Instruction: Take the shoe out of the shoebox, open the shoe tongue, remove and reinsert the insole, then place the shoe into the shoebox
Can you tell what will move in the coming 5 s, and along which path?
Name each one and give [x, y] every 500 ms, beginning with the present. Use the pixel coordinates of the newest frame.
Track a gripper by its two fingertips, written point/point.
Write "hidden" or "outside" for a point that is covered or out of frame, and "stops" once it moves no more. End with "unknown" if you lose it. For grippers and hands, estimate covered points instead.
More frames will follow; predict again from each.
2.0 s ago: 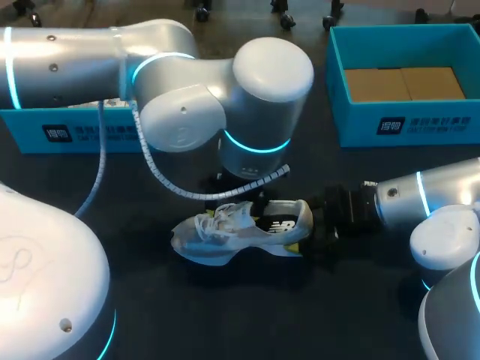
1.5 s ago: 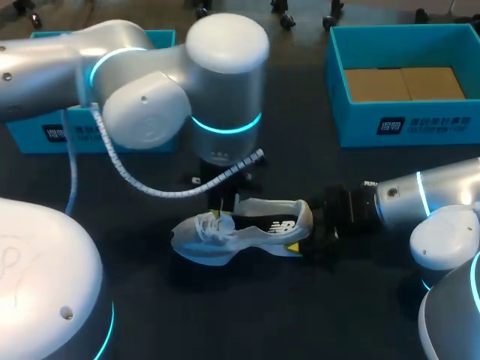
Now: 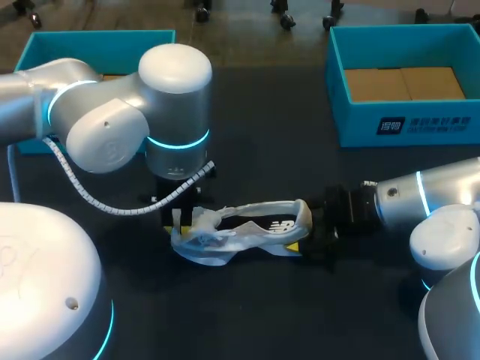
robot's left gripper: [174, 230]/[180, 230] [148, 227]/[184, 226] [154, 204]/[196, 208] [176, 175]/[210, 194] [212, 147]/[232, 176] [247, 148]/[253, 185] [268, 182]/[268, 195] [271, 209]/[271, 209] [268, 225]/[268, 225] [267, 227]/[267, 227] [270, 234]/[270, 234]

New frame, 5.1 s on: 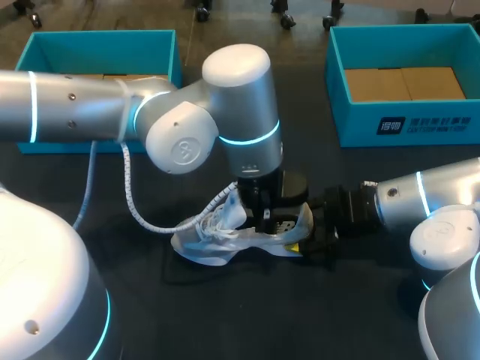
blue and black insole: [246, 228] [246, 228] [246, 228] [246, 228] [247, 225] [248, 221] [251, 218] [255, 215] [260, 216] [263, 216] [264, 216]
robot's left gripper: [270, 237]/[270, 237] [267, 233]/[267, 242] [267, 231]/[265, 239] [266, 232]/[266, 233] [260, 227]/[260, 228] [253, 218]/[253, 219] [258, 213]/[258, 215] [271, 210]/[271, 211] [280, 204]/[278, 214] [284, 200]/[279, 225] [282, 207]/[280, 223]

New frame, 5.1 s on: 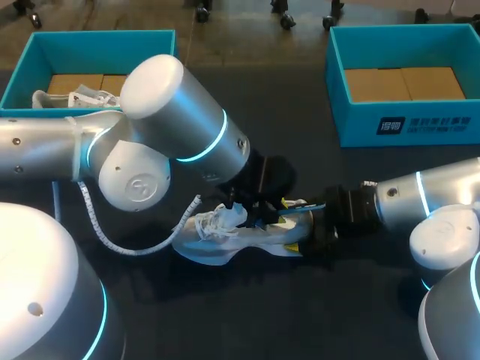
blue and black insole: [264, 216] [270, 212] [278, 200] [293, 179] [301, 148] [303, 138] [303, 132] [298, 118] [291, 95] [282, 84] [271, 79]
robot's left gripper: [283, 211]/[281, 222] [288, 212]/[288, 215] [296, 193]/[296, 195] [311, 167]/[311, 170] [313, 138]/[313, 140] [315, 126]/[315, 128] [314, 121]/[314, 124] [314, 106]/[315, 108] [305, 67]/[305, 68] [290, 33]/[290, 32] [281, 33]/[281, 31]

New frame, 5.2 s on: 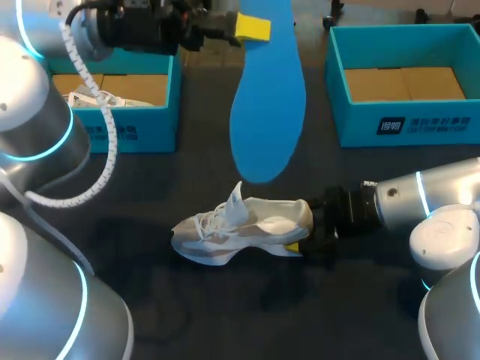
blue and black insole: [267, 77] [272, 94] [280, 109] [281, 120] stops
robot's left gripper: [270, 32]/[270, 31] [273, 50]/[272, 49] [283, 66]/[283, 65] [286, 76]/[286, 75] stops
robot's right gripper: [285, 247]/[285, 217] [285, 247]/[285, 217] [285, 247]/[285, 217] [285, 247]/[285, 217] [285, 247]/[285, 217] [285, 249]/[285, 215] [290, 246]/[291, 212] [299, 241]/[299, 208] [300, 234]/[302, 201] [296, 234]/[300, 199] [293, 231]/[298, 196]

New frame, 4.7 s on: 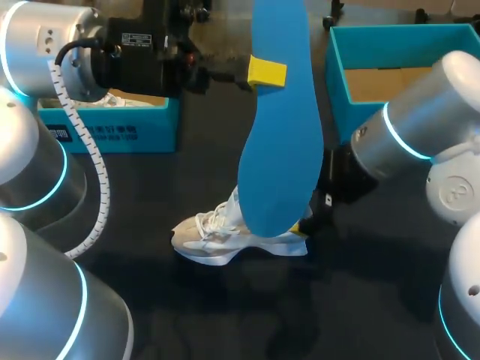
white and beige sneaker: [241, 232] [241, 232] [241, 232] [241, 232] [241, 232] [241, 232] [241, 232] [241, 232] [241, 232] [241, 232] [234, 217]
robot's right gripper: [295, 232]/[299, 198] [294, 231]/[299, 196] [293, 231]/[297, 194] [292, 220]/[294, 183] [288, 221]/[289, 186] [287, 221]/[288, 186] [283, 211]/[283, 176] [270, 213]/[269, 181] [263, 225]/[264, 196] [263, 219]/[263, 213] [260, 210]/[260, 209]

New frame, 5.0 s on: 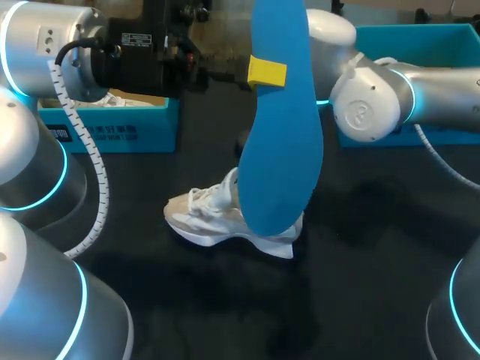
white and beige sneaker: [234, 217] [229, 208] [241, 202] [254, 196] [264, 193] [264, 198] [264, 203] stops
robot's right gripper: [260, 210]/[260, 209] [255, 209]/[256, 209] [264, 211]/[266, 210] [270, 209]/[271, 208] [281, 215]/[283, 215] [283, 222]/[284, 223] [281, 221]/[286, 222] [261, 216]/[289, 222] [274, 204]/[301, 211] [274, 193]/[297, 204] [293, 177]/[308, 193]

